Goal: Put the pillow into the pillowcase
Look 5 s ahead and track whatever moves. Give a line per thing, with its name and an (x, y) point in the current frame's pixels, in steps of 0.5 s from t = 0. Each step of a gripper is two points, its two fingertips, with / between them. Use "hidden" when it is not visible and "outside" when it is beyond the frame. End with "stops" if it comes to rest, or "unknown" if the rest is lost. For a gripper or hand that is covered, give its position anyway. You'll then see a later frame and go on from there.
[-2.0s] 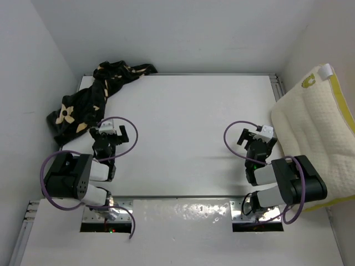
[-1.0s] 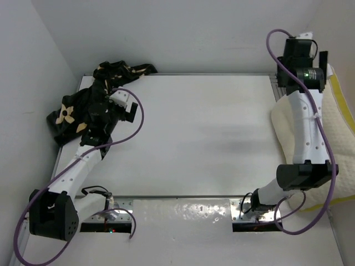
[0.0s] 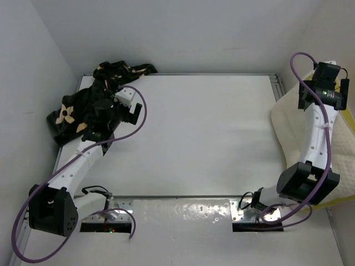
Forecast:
cream pillow with yellow edge: (317, 139) (317, 139) (315, 137) (279, 119) (202, 81) (192, 95) (195, 106) (194, 105) (192, 102) (197, 102) (201, 106)
black flower-patterned pillowcase: (92, 100) (92, 100) (92, 100) (92, 100) (92, 100) (92, 100) (92, 100) (92, 100) (92, 100) (101, 98) (121, 100)
robot's left gripper: (118, 99)/(137, 108) (119, 100)/(138, 109) (120, 100)/(138, 110) (120, 100)/(138, 109) (116, 99)/(136, 107) (111, 100)/(132, 106) (125, 108)/(125, 108) (96, 101)/(115, 102) (84, 112)/(99, 116) (100, 106)/(100, 106) (98, 50)/(98, 50)
robot's right gripper: (312, 105)/(339, 106) (313, 109)/(340, 108) (321, 109)/(321, 109) (277, 93)/(277, 93) (217, 57)/(217, 57) (211, 66)/(229, 69) (238, 115)/(240, 116) (227, 135)/(240, 147) (222, 124)/(232, 136) (250, 113)/(257, 124) (205, 100)/(220, 102)

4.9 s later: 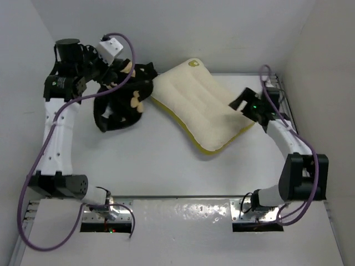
cream pillow with yellow edge: (201, 106) (201, 106) (201, 106) (201, 106) (203, 105) (204, 105) (205, 104) (206, 104) (206, 104) (210, 104) (211, 104)
black flower-patterned pillowcase: (123, 94) (114, 119) (117, 120) (129, 118) (167, 130) (173, 135) (165, 115) (156, 91) (133, 83) (139, 118) (140, 121)
robot's left gripper: (105, 65)/(105, 65) (84, 73)/(84, 73) (101, 89)/(101, 89) (130, 92)/(134, 95) (134, 93)/(147, 107) (143, 120)/(148, 136) (156, 129)/(159, 136) (113, 64)/(113, 64) (88, 83)/(88, 84) (91, 141)/(106, 150) (138, 119)/(141, 126)
robot's right gripper: (229, 104)/(242, 111) (182, 85)/(192, 83) (137, 132)/(143, 123) (134, 107)/(138, 105) (205, 102)/(216, 109) (225, 101)/(233, 102) (200, 132)/(216, 128) (175, 62)/(175, 62) (161, 59)/(161, 59) (159, 98)/(172, 101) (218, 92)/(234, 97)

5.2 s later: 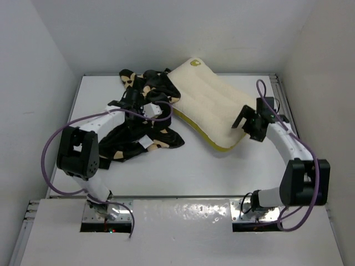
cream pillow with yellow edge: (211, 104) (213, 105) (234, 113) (230, 110) (226, 107) (226, 107) (227, 115) (206, 146) stops
black flower-patterned pillowcase: (140, 121) (140, 121) (129, 107) (128, 108) (128, 110) (128, 110) (128, 110) (128, 109) (131, 106) (134, 100) (133, 104)
robot's left gripper: (131, 115)/(137, 130) (133, 132)/(134, 134) (96, 107)/(96, 107) (108, 113)/(108, 113) (107, 109)/(107, 109) (107, 110)/(107, 110) (107, 110)/(107, 110) (110, 103)/(110, 103) (127, 89)/(127, 89) (122, 93)/(122, 93) (121, 100)/(121, 100)
robot's right gripper: (233, 126)/(249, 136) (234, 133)/(239, 140) (266, 137)/(270, 144) (252, 105)/(252, 105) (220, 84)/(241, 80) (190, 116)/(203, 106) (199, 119)/(199, 119) (187, 165)/(191, 149) (168, 90)/(180, 81) (135, 98)/(149, 91) (149, 99)/(149, 99)

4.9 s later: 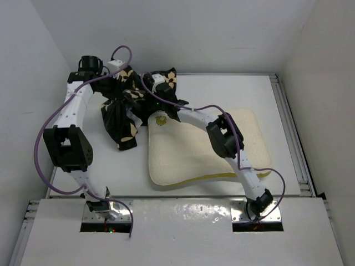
black flower-patterned pillowcase: (133, 103) (133, 107) (135, 106) (137, 106) (139, 106) (139, 107) (138, 109) (135, 113) stops
robot's left gripper: (123, 97)/(123, 97) (116, 119)/(116, 119) (120, 101)/(120, 101) (133, 100)/(133, 100) (135, 95)/(135, 95) (138, 96)/(138, 96) (113, 116)/(113, 116) (120, 115)/(120, 115) (101, 120)/(113, 129) (143, 119)/(143, 121) (135, 117)/(136, 127)
robot's right gripper: (146, 102)/(150, 101) (148, 90)/(148, 90) (172, 89)/(175, 88) (159, 99)/(170, 96) (144, 109)/(156, 103) (156, 96)/(165, 97) (170, 103)/(170, 103) (147, 110)/(158, 104) (161, 115)/(172, 104) (175, 121)/(185, 112) (185, 112)/(195, 108)

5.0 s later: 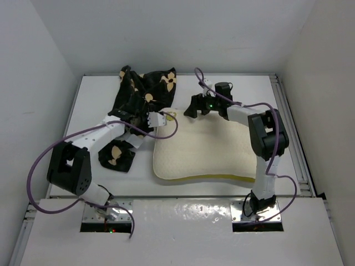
cream pillow with yellow edge: (212, 146) (212, 146) (212, 148) (217, 154) (217, 156) (208, 157) (189, 154) (185, 154) (192, 153) (194, 149) (194, 148)
black flower-patterned pillowcase: (136, 115) (136, 115) (136, 115) (135, 115) (134, 115) (134, 114) (134, 113) (137, 111) (146, 106) (148, 101) (150, 101)
robot's left gripper: (136, 115)/(137, 126) (133, 122)/(133, 123) (135, 116)/(135, 116) (140, 110)/(140, 110) (141, 112)/(141, 112) (143, 112)/(143, 112) (147, 109)/(147, 109) (144, 115)/(144, 115) (155, 124)/(155, 136) (123, 118)/(123, 118) (125, 128)/(133, 133)
robot's right gripper: (185, 113)/(195, 108) (184, 110)/(194, 104) (178, 118)/(185, 111) (183, 131)/(185, 122) (178, 139)/(181, 131) (174, 131)/(174, 131) (150, 126)/(150, 126) (165, 115)/(165, 115) (180, 107)/(181, 107) (191, 100)/(192, 100) (156, 145)/(167, 130)

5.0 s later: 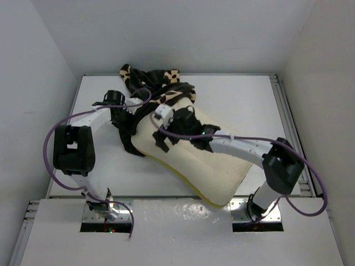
cream pillow with yellow edge: (194, 149) (191, 147) (192, 146) (198, 128) (197, 117) (190, 129) (190, 129) (190, 129) (190, 129) (179, 154) (176, 161)
black flower-patterned pillowcase: (150, 101) (150, 99) (150, 99) (142, 95) (133, 101) (134, 103) (133, 103) (133, 103) (133, 103) (138, 99) (141, 100)
robot's left gripper: (125, 127)/(133, 133) (117, 127)/(126, 131) (128, 132)/(128, 132) (134, 118)/(134, 118) (138, 136)/(140, 144) (142, 106)/(142, 106) (158, 87)/(164, 93) (157, 90)/(162, 95) (160, 95)/(160, 95) (169, 103)/(169, 103) (170, 106)/(170, 106)
robot's right gripper: (158, 142)/(169, 127) (156, 144)/(158, 140) (161, 138)/(161, 138) (166, 114)/(166, 114) (169, 109)/(169, 109) (158, 125)/(160, 125) (196, 98)/(206, 99) (199, 95)/(211, 96) (182, 103)/(191, 100) (184, 125)/(193, 118) (187, 127)/(197, 124)

